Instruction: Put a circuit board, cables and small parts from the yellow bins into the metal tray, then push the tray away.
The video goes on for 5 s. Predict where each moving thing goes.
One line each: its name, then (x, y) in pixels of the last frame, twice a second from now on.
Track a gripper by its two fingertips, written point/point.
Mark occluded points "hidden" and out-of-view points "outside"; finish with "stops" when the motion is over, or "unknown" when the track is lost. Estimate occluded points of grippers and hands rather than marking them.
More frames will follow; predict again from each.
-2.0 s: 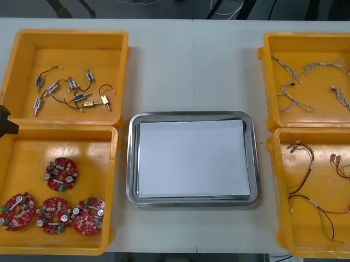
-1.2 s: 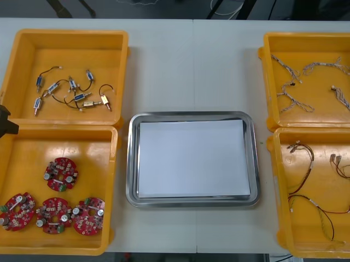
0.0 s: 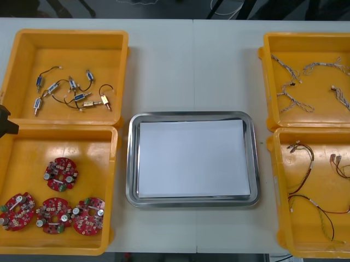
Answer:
left gripper: (19, 130)/(10, 114) (19, 130)/(10, 114) (19, 130)/(10, 114) (19, 130)/(10, 114) (19, 130)/(10, 114) (23, 139)/(15, 124) (29, 154)/(22, 140) (39, 169)/(33, 158) (59, 178)/(52, 170) (68, 182)/(61, 174) (71, 183)/(62, 175)

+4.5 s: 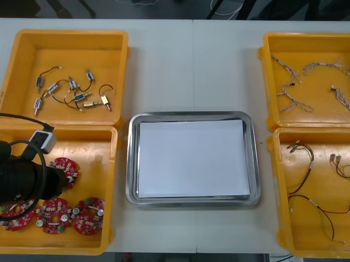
round red circuit board: (61, 174) (61, 174) (61, 174) (60, 174) (60, 174) (59, 175) (50, 176) (28, 154) (52, 137) (99, 129) (136, 138)
multicolored wire harness: hidden hidden hidden hidden hidden hidden (349, 224) (349, 210) hidden (348, 163) (346, 155)
multicolored wire harness: (318, 212) (318, 212) (318, 212) (318, 212) (318, 212) (318, 212) (318, 212) (317, 211) (317, 202) (316, 197) (316, 195)
left gripper: (68, 182)/(61, 174) (71, 183)/(62, 175) (74, 185)/(62, 176) (75, 187)/(62, 176) (74, 187)/(62, 177) (71, 186)/(60, 178) (62, 186)/(52, 179) (42, 163)/(31, 157) (63, 148)/(53, 140) (111, 140)/(101, 132) (150, 150)/(140, 143)

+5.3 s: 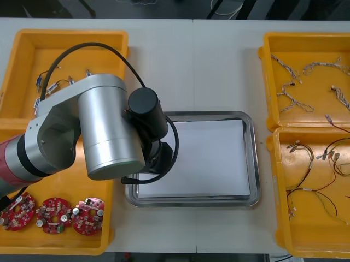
multicolored wire harness: (340, 152) (317, 161) (296, 165) (285, 164) (279, 167) (261, 173) (245, 180) (229, 182) (219, 183) (217, 182) (215, 181)
left gripper: (160, 165)/(150, 158) (164, 178)/(155, 170) (168, 186)/(157, 178) (168, 188)/(157, 179) (166, 182)/(154, 170) (159, 166)/(149, 151) (148, 148)/(140, 132) (119, 126)/(114, 107) (94, 109)/(91, 89) (74, 100)/(73, 80) (54, 91)/(55, 71)
right gripper: outside outside (295, 155)/(299, 161) (284, 154)/(287, 160) (277, 157)/(280, 163) (262, 165)/(264, 171) (246, 171)/(247, 177) (229, 172)/(230, 178) (219, 172)/(219, 179) (217, 170)/(217, 178) (214, 167)/(215, 178)

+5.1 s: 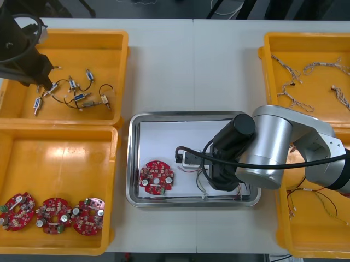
small blue solenoid with wire: (38, 103) (38, 103) (38, 103) (38, 103) (38, 103) (38, 103) (38, 103) (39, 104) (40, 104) (38, 103) (34, 95)
left gripper: (50, 90)/(51, 69) (44, 91)/(46, 73) (38, 92)/(40, 76) (39, 97)/(42, 82) (47, 103)/(52, 89) (50, 104)/(55, 91) (51, 105)/(53, 92) (51, 109)/(41, 101) (45, 109)/(36, 104) (42, 107)/(36, 103) (38, 100)/(31, 96)
right gripper: (214, 166)/(214, 177) (222, 154)/(228, 164) (229, 141)/(241, 152) (253, 109)/(269, 121) (304, 84)/(321, 94) (338, 84)/(346, 92) (346, 97)/(349, 105) (345, 92)/(349, 99) (341, 82)/(347, 71) (339, 79)/(346, 67) (329, 86)/(336, 77)

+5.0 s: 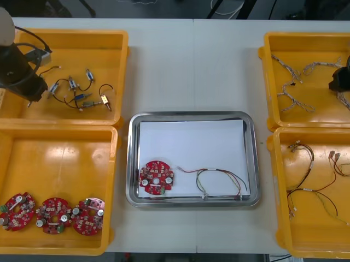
small blue solenoid with wire: (34, 95) (33, 84) (69, 77) (107, 82) hidden (149, 130) hidden hidden hidden hidden (151, 136)
white twisted cable bundle: (342, 98) (343, 99) (342, 101) (339, 103) (336, 98) (327, 94) (323, 94) (319, 94) stops
left gripper: (38, 100)/(31, 96) (38, 89)/(31, 85) (74, 81)/(66, 77) (120, 93)/(112, 89) (149, 121)/(142, 117) (153, 134)/(146, 131) (154, 136)/(147, 133) (155, 138)/(148, 135) (156, 139)/(147, 135) (157, 139)/(145, 135) (159, 134)/(145, 128)
right gripper: (329, 86)/(336, 77) (327, 93)/(334, 84) (328, 93)/(332, 86) (329, 91)/(331, 86) (328, 83)/(330, 78) (318, 79)/(320, 74) (310, 80)/(314, 73) (301, 81)/(307, 72) (313, 78)/(318, 65) (320, 78)/(325, 64) (318, 93)/(323, 80)

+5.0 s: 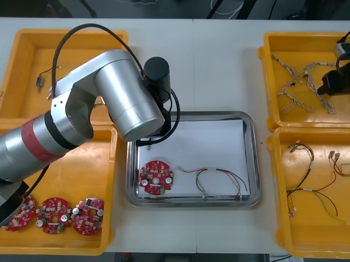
white twisted cable bundle: (318, 94) (318, 94) (319, 94) (319, 94) (319, 94) (328, 85) (334, 78) (331, 83) (307, 104) (269, 125) (244, 135)
left gripper: (159, 134)/(145, 128) (150, 118)/(137, 111) (135, 111)/(126, 100) (119, 104)/(116, 90) (104, 97)/(105, 79) (95, 92)/(96, 73) (87, 91)/(88, 72) (83, 93)/(84, 77) (88, 99)/(88, 85) (93, 106)/(89, 95) (94, 110)/(87, 101)
right gripper: (318, 93)/(323, 80) (314, 94)/(320, 82) (315, 95)/(319, 84) (316, 95)/(318, 86) (317, 95)/(317, 87) (326, 85)/(327, 79) (337, 83)/(339, 77) (336, 90)/(336, 85) (311, 110)/(308, 105) (268, 128)/(267, 122) (241, 135)/(240, 129)

